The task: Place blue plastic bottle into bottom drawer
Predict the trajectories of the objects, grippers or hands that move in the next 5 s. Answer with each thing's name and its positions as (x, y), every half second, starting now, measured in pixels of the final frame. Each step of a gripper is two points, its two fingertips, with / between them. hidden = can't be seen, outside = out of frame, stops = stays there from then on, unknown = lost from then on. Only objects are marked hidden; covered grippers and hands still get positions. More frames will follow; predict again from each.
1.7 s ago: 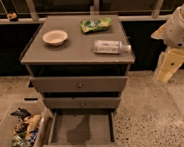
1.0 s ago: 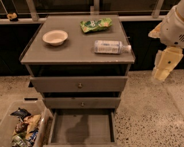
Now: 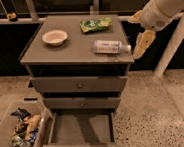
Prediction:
robot gripper: (128, 20)/(136, 57) (123, 20)/(130, 54) (118, 19)/(124, 51) (113, 17)/(119, 48) (107, 15)/(114, 44) (107, 13)/(113, 43) (106, 14)/(112, 44) (107, 29)/(112, 52) (109, 35)/(112, 56) (109, 38)/(111, 57) (108, 41)/(109, 56)

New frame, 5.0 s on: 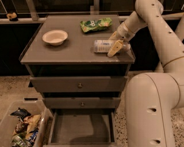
blue plastic bottle: (111, 47) (111, 46) (111, 46) (113, 45) (121, 41) (121, 56) (121, 71) (120, 85) (117, 95) (115, 106) (111, 126)
robot gripper: (108, 41)/(109, 56) (108, 42)/(109, 54) (108, 42)/(109, 54) (110, 40)/(111, 53) (117, 34)/(120, 50) (117, 49)/(119, 65) (117, 64)/(119, 79) (117, 78)/(119, 93) (114, 89)/(116, 103) (112, 100)/(114, 114) (109, 119)/(111, 132)

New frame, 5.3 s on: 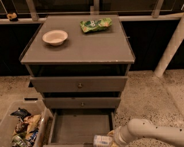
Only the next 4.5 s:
blue plastic bottle: (108, 142) (107, 140) (102, 133) (102, 126) (101, 128) (101, 131) (101, 132) (95, 134) (93, 133) (93, 133)
robot gripper: (107, 136)/(109, 146) (106, 133)/(107, 145) (102, 127)/(103, 140) (101, 120)/(101, 132) (101, 123)/(101, 135) (101, 126)/(101, 137) (101, 127)/(101, 138) (96, 128)/(95, 139) (93, 127)/(93, 139) (93, 127)/(93, 139)

